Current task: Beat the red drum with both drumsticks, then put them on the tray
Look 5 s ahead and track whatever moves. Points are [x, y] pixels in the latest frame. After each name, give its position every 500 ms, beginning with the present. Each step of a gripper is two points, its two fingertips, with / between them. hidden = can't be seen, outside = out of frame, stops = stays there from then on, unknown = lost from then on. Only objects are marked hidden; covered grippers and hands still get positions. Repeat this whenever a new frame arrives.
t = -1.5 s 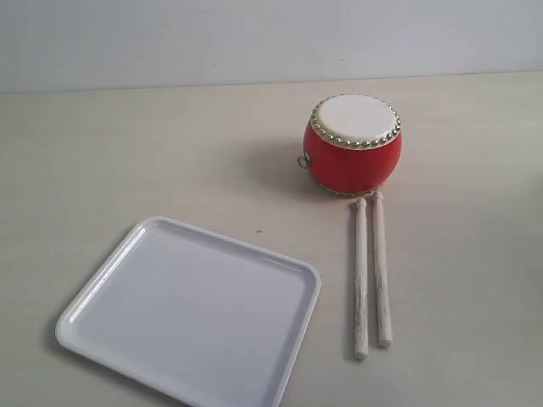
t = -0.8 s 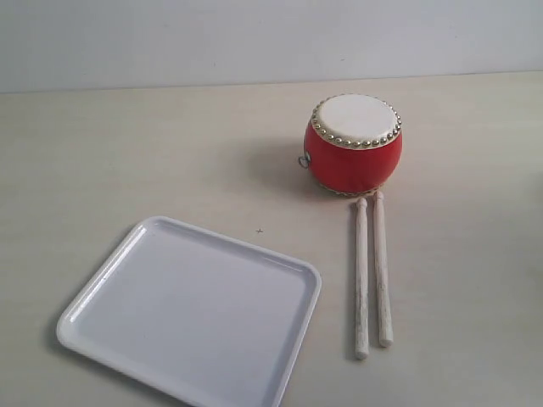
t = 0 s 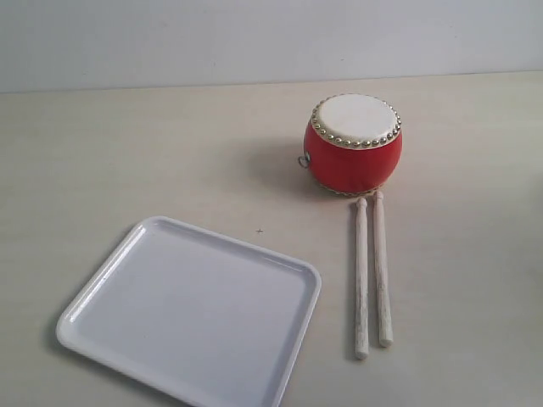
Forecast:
robot's left gripper: outside outside outside outside outside outside [167, 166]/[167, 166] [331, 238]/[331, 238] [337, 261]/[379, 273] [328, 282]/[371, 289] [330, 284]/[373, 293]

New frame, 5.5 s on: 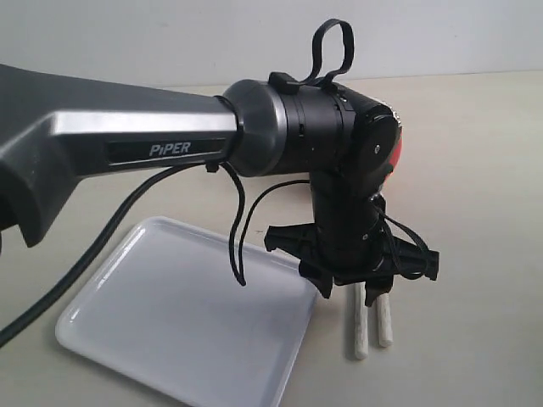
wooden drumstick: [361, 278] [354, 278] [347, 277] [341, 273] [336, 258] [335, 217] [314, 157] [230, 180] [164, 238] [173, 235] [176, 232]
red drum: [353, 145] [353, 145] [353, 145] [353, 144] [351, 142] [350, 137] stops
robot's left gripper: [329, 294]/[371, 302] [327, 301]/[369, 309] [331, 291]/[373, 299] [323, 304]/[364, 313] [330, 303]/[346, 307] [315, 243]/[332, 248] [305, 191]/[322, 198] [196, 215]/[213, 220] [135, 284]/[151, 291] [148, 283]/[164, 291] [150, 280]/[166, 288]
robot's right gripper: outside outside outside outside outside outside outside [510, 192]/[511, 192] [438, 251]/[438, 251] [384, 300]/[390, 301] [365, 293]/[397, 296]

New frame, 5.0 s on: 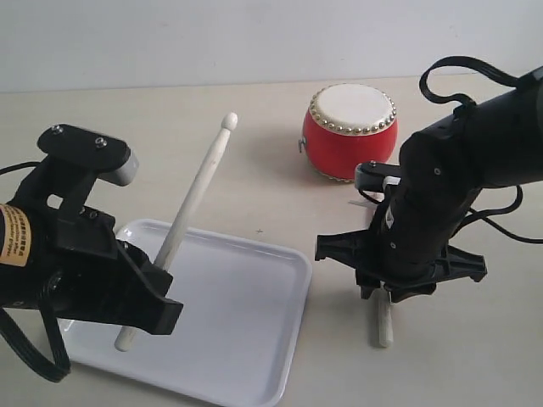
wooden drumstick: [176, 231] [181, 225] [206, 200] [262, 148] [268, 137] [267, 134] [280, 143] [257, 81] [253, 76] [265, 93] [279, 113]
wooden drumstick: [382, 269] [384, 269] [415, 223] [474, 177] [458, 174] [431, 178] [431, 79] [409, 93] [396, 123] [407, 127] [421, 127]
robot's left gripper: [151, 279]/[166, 288] [155, 274]/[171, 282] [166, 254]/[181, 264] [243, 180]/[257, 183] [248, 158]/[261, 161] [241, 159]/[254, 163] [253, 159]/[265, 163] [238, 135]/[250, 137] [221, 98]/[235, 100] [240, 123]/[253, 125] [274, 215]/[285, 219]
robot's right gripper: [363, 293]/[395, 296] [376, 290]/[392, 292] [405, 255]/[422, 252] [491, 202]/[507, 199] [430, 167]/[444, 167] [426, 155]/[440, 154] [424, 96]/[438, 95] [412, 105]/[426, 105] [389, 177]/[402, 175] [415, 227]/[428, 223] [439, 137]/[453, 133]

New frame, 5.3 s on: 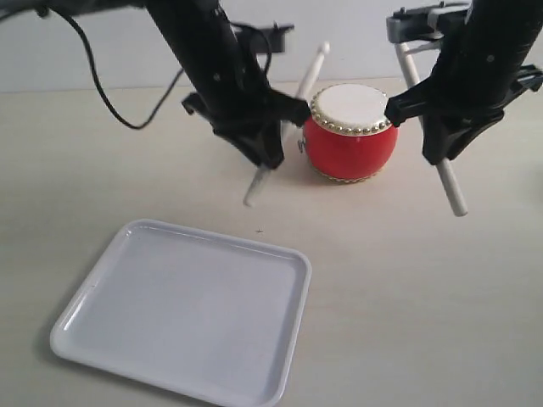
wooden drumstick: [287, 124] [287, 96] [288, 68] [320, 135] [344, 140] [245, 166] [122, 198] [41, 220] [15, 249] [8, 239] [8, 240]
wooden drumstick: [428, 127] [412, 161] [395, 195] [411, 114] [427, 78] [439, 104] [424, 136] [312, 157] [239, 218] [210, 234] [202, 240]
robot's left gripper: [264, 165]/[277, 168] [271, 178]/[283, 181] [283, 116]/[297, 118] [295, 163]/[307, 165] [337, 192]/[350, 192] [261, 142]/[273, 140] [132, 265]/[144, 265] [54, 249]/[64, 242] outside outside outside
robot's right gripper: [429, 159]/[443, 155] [417, 124]/[431, 121] [396, 200]/[408, 198] [404, 146]/[417, 143] [420, 103]/[434, 100] [427, 106]/[441, 102] [427, 215]/[440, 211] [311, 213]/[322, 203] [274, 260]/[279, 246] [250, 264]/[254, 250] [247, 272]/[250, 258]

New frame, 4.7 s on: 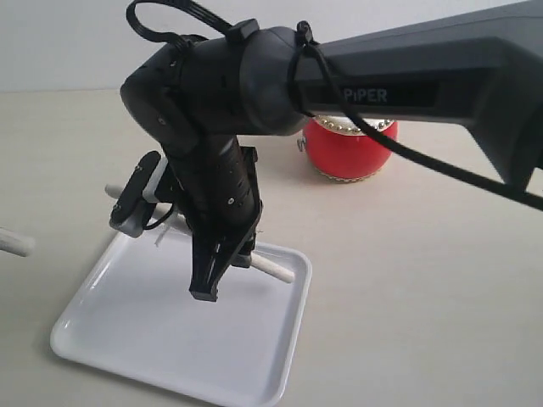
wooden drumstick: [8, 240] [8, 240] [8, 240] [8, 240] [8, 240] [16, 263] [14, 252] [4, 211] hidden [19, 261] [17, 239]
wooden drumstick: [200, 233] [203, 244] [203, 244] [203, 244] [199, 280] [199, 283] [198, 284] [197, 289] stops
robot's right gripper: [243, 263]/[246, 249] [246, 272]/[249, 258] [245, 272]/[248, 257] [244, 272]/[248, 257] [242, 277]/[249, 251] [245, 202]/[246, 199] [304, 204]/[304, 204] [343, 211]/[343, 211] [343, 208]/[343, 208] [337, 204]/[337, 203] [324, 196]/[324, 196]

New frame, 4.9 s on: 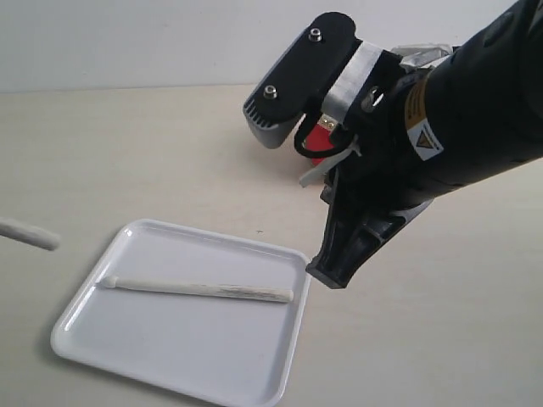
wooden drumstick: [17, 231] [18, 263] [39, 313] [67, 291] [95, 270] [116, 265] [120, 306] [123, 323] [140, 330] [141, 325] [141, 322]
robot's left gripper: outside outside/[4, 239] [38, 316]/[51, 306] [38, 157]/[56, 158] [190, 240]/[203, 226] [176, 297]/[184, 278] [185, 333]/[191, 314] [187, 352]/[194, 333] [186, 351]/[194, 324] [182, 352]/[194, 315] [190, 323]/[197, 303]
robot's right gripper: [331, 200]/[331, 199] [280, 216]/[280, 216] [201, 261]/[203, 257] [271, 220]/[274, 215] [354, 161]/[357, 156] [362, 167]/[365, 162] [362, 167]/[365, 162] [362, 166]/[365, 161] [362, 166]/[365, 161] [362, 167]/[365, 162] [377, 180]/[380, 174]

